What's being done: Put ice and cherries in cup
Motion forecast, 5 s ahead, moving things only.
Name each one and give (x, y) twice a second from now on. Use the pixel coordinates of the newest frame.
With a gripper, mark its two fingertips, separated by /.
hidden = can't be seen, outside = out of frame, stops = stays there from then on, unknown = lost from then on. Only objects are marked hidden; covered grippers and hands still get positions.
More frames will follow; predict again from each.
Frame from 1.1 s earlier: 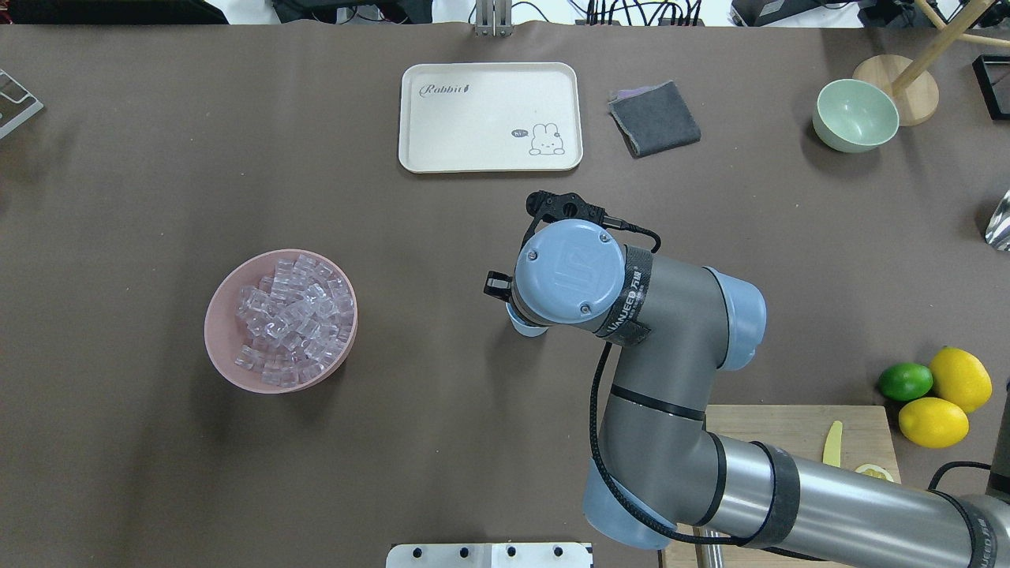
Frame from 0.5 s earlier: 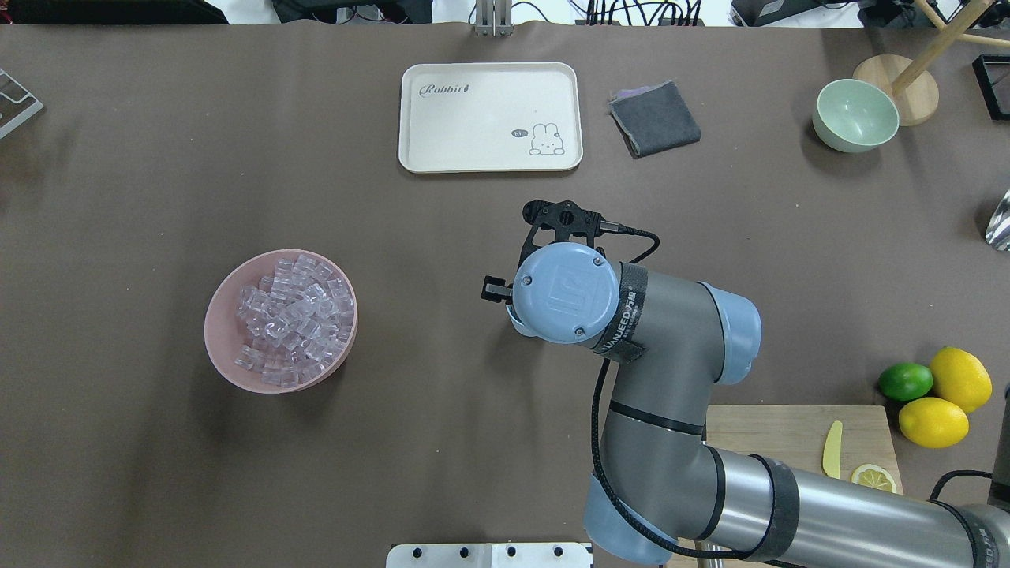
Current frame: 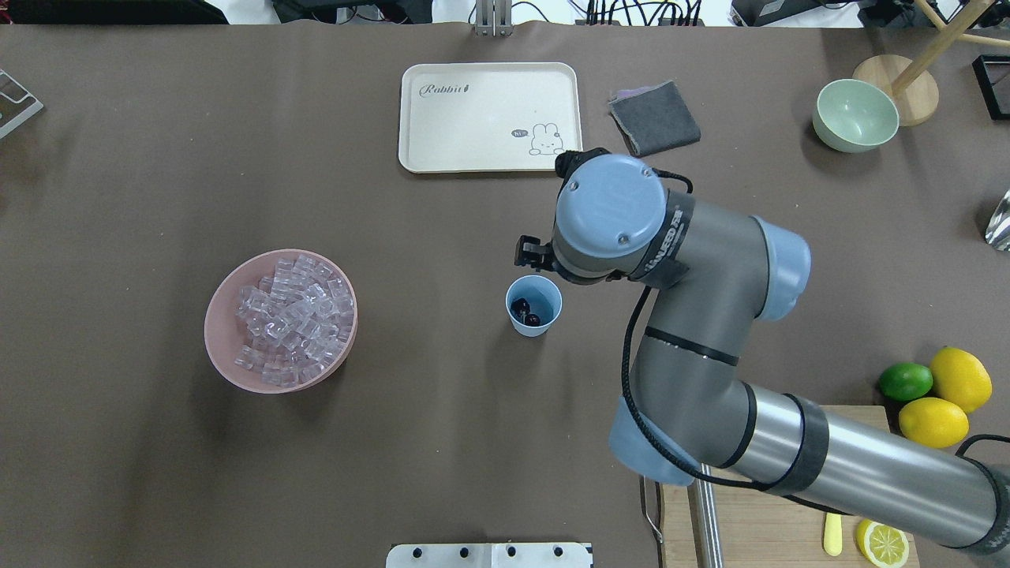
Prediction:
robot's right gripper: (532, 270)/(597, 279) (648, 188)/(716, 186) (819, 159)/(887, 144) outside outside outside outside outside stops

